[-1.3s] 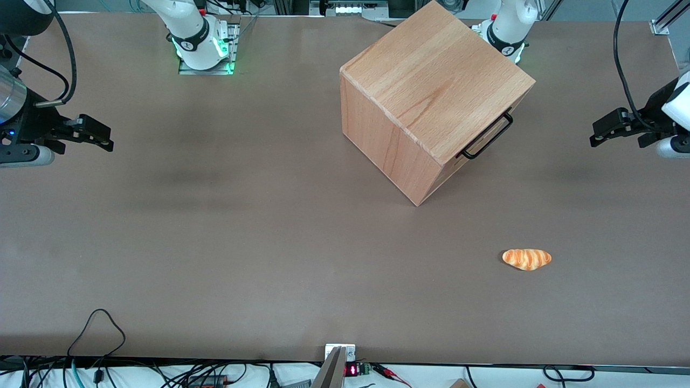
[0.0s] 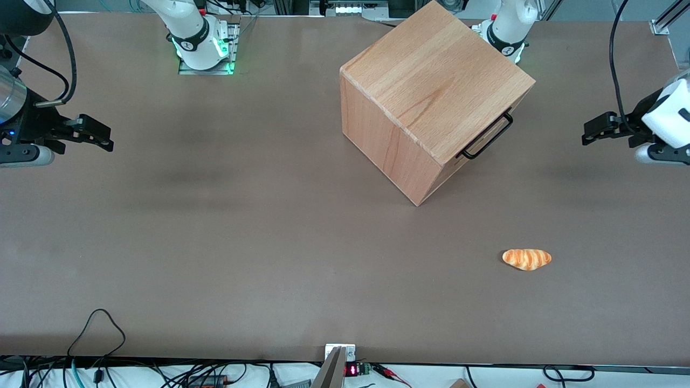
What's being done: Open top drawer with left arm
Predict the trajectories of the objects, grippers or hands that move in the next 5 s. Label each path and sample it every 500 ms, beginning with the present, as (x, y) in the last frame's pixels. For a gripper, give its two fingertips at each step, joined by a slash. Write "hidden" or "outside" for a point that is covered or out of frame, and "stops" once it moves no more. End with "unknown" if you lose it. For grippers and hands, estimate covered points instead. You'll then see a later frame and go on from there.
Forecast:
wooden top drawer with black handle: (450, 112) (450, 112) (450, 112) (450, 112) (450, 112) (450, 112) (450, 112) (450, 112) (451, 114) (475, 134) (504, 159)
gripper: (584, 140)/(627, 142) (560, 145)/(599, 151) (530, 146)/(562, 161) (508, 143)/(537, 161) (495, 140)/(522, 161) (490, 139)/(514, 161) (488, 137)/(511, 162) (486, 140)/(508, 164) (484, 143)/(505, 167) (508, 165)/(533, 188) (544, 194)/(576, 213)

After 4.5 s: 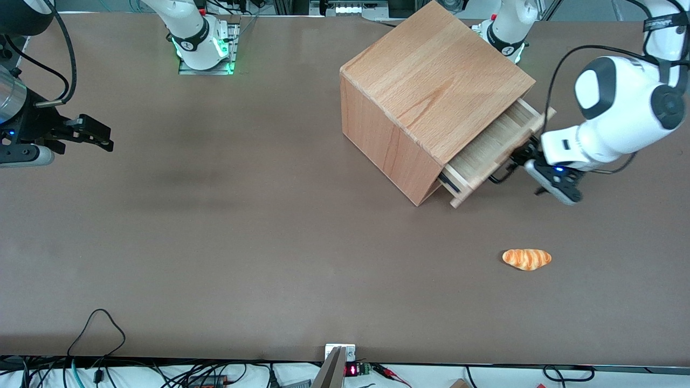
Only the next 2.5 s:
wooden top drawer with black handle: (477, 136) (504, 159) (511, 165) stops
gripper: (512, 169)/(538, 191) (546, 195)/(579, 214) (555, 201)/(590, 219) (559, 197)/(594, 216) (577, 184)/(614, 203) (606, 143)/(651, 152)

